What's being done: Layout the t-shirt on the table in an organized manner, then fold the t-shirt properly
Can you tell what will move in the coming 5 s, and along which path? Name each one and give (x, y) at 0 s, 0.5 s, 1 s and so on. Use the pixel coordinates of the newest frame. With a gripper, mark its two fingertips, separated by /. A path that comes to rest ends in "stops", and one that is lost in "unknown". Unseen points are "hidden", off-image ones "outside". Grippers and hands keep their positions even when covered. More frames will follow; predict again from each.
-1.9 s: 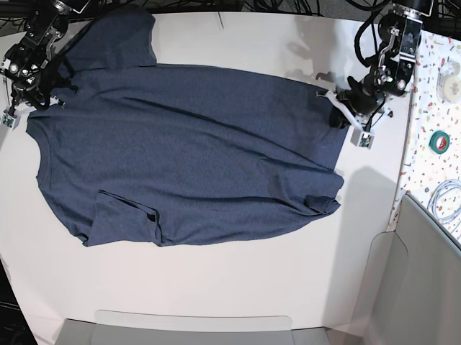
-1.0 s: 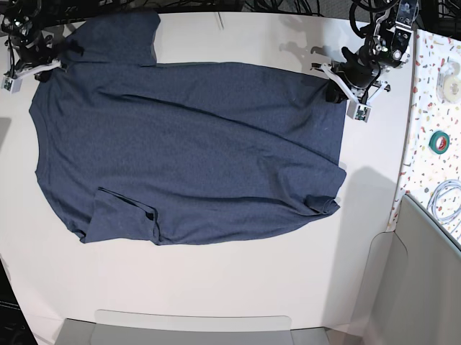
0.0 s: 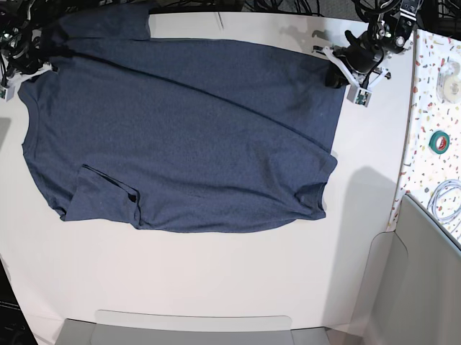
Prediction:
dark blue t-shirt: (164, 124) (171, 124) (179, 123) (181, 122) (180, 121) (181, 121) (181, 121) (181, 127) (177, 137) (181, 144) (182, 142)
robot's left gripper: (327, 61)/(325, 60) (327, 40)/(325, 39) (347, 66)/(346, 65) (355, 79)/(348, 77) (364, 91)/(348, 86) (370, 118)/(368, 117) (316, 161)/(315, 161) (300, 153)/(299, 153) (307, 163)/(306, 163) (312, 175)/(310, 175) (339, 199)/(322, 197)
robot's right gripper: (41, 72)/(41, 72) (37, 108)/(37, 108) (67, 147)/(67, 147) (67, 131)/(67, 131) (32, 63)/(25, 56) (29, 99)/(29, 98) (34, 122)/(34, 122) (59, 116)/(59, 116) (55, 149)/(55, 148) (64, 141)/(64, 141) (54, 149)/(46, 143)

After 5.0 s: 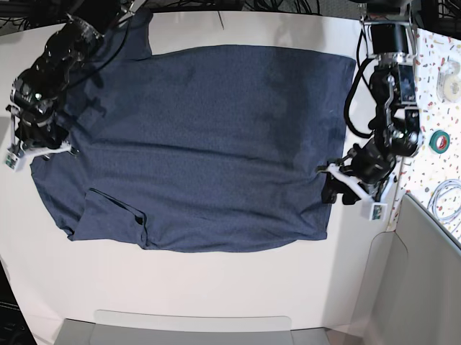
robot's left gripper: (339, 199)/(322, 197) (368, 145)/(350, 144) (365, 138)/(348, 136) (365, 138)/(348, 136) (365, 138)/(348, 137) (366, 139)/(349, 137) (366, 139)/(349, 137) (404, 134)/(388, 138) (395, 77)/(390, 86) (361, 61)/(356, 70) (353, 53)/(348, 61)
robot's right gripper: (54, 149)/(46, 143) (46, 53)/(45, 43) (55, 56)/(56, 43) (80, 61)/(79, 50) (95, 54)/(92, 44) (117, 50)/(112, 41) (117, 40)/(112, 31) (114, 29)/(114, 29) stops

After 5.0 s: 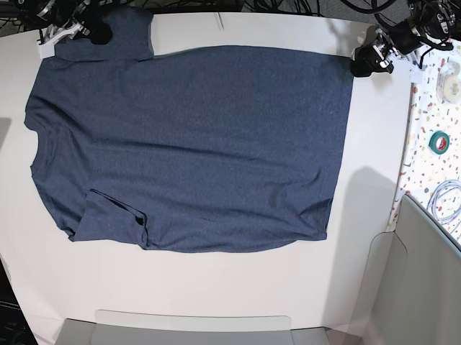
dark blue t-shirt: (182, 142) (182, 142) (183, 141) (184, 142) (185, 149) (184, 162) (183, 168) stops
robot's left gripper: (353, 53)/(348, 61) (335, 51)/(333, 55) (334, 53)/(334, 53) (335, 63)/(335, 63) (337, 89)/(337, 89) (339, 110)/(338, 110) (342, 118)/(342, 118) (331, 109)/(330, 109) (331, 116)/(331, 117) (332, 116)/(331, 117) (336, 114)/(327, 119)
robot's right gripper: (113, 30)/(113, 29) (113, 30)/(113, 30) (112, 30)/(112, 30) (108, 36)/(108, 36) (102, 79)/(102, 79) (94, 102)/(94, 102) (83, 116)/(82, 116) (95, 122)/(95, 122) (103, 132)/(103, 132) (103, 136)/(101, 135) (116, 139)/(90, 134)

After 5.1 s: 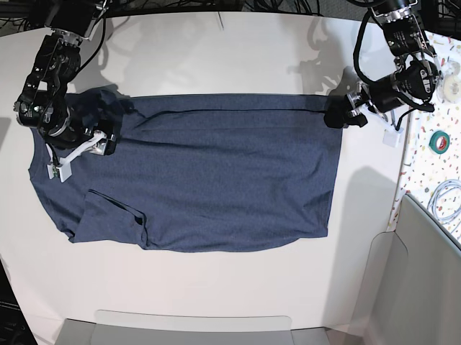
robot's left gripper: (336, 114)/(327, 119) (336, 114)/(327, 119) (336, 113)/(327, 118) (336, 113)/(327, 118) (335, 113)/(327, 118) (334, 110)/(326, 114) (334, 110)/(326, 115) (335, 107)/(327, 113) (353, 102)/(346, 109) (361, 101)/(353, 108) (341, 104)/(334, 113)
robot's right gripper: (116, 143)/(89, 137) (120, 158)/(96, 149) (118, 165)/(97, 152) (98, 169)/(84, 152) (60, 163)/(46, 145) (48, 92)/(43, 72) (45, 124)/(46, 104) (49, 109)/(49, 109) stops

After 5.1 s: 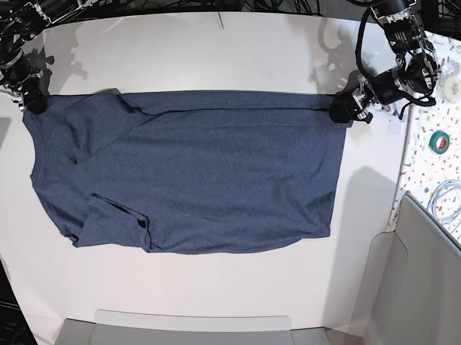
dark blue t-shirt: (184, 169) (185, 168) (191, 141) (190, 123) (189, 115) (192, 113) stops
robot's left gripper: (339, 104)/(333, 113) (336, 99)/(336, 99) (353, 80)/(353, 80) (345, 54)/(344, 55) (347, 40)/(347, 41) (350, 38)/(349, 38) (361, 38)/(355, 46) (385, 40)/(378, 49) (388, 96)/(377, 100) (366, 113)/(355, 115) (366, 113)/(355, 115)
robot's right gripper: (49, 108)/(49, 107) (50, 105)/(50, 104) (46, 78)/(46, 78) (43, 60)/(43, 59) (40, 57)/(40, 57) (41, 53)/(40, 50) (34, 55)/(32, 48) outside outside (50, 162)/(42, 159) (43, 188)/(27, 190)

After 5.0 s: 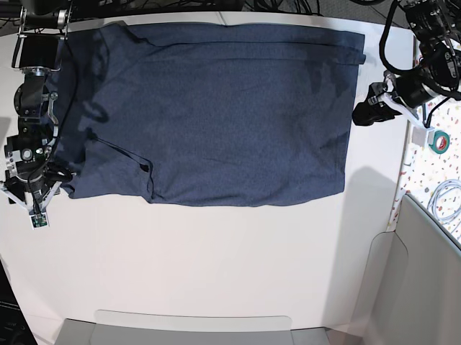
robot's left gripper: (366, 113)/(355, 115) (366, 113)/(355, 115) (366, 112)/(355, 114) (366, 112)/(355, 114) (370, 145)/(363, 152) (344, 166)/(334, 178) (338, 175)/(327, 186) (325, 175)/(314, 186) (324, 180)/(324, 181) (337, 181)/(336, 182) (333, 176)/(332, 176)
robot's right gripper: (44, 187)/(30, 189) (62, 178)/(35, 178) (68, 178)/(43, 177) (76, 171)/(51, 170) (68, 171)/(67, 171) (69, 172)/(68, 172) (70, 172)/(69, 172) (70, 172)/(69, 172) (73, 171)/(72, 172) (67, 171)/(66, 171) (64, 165)/(63, 165)

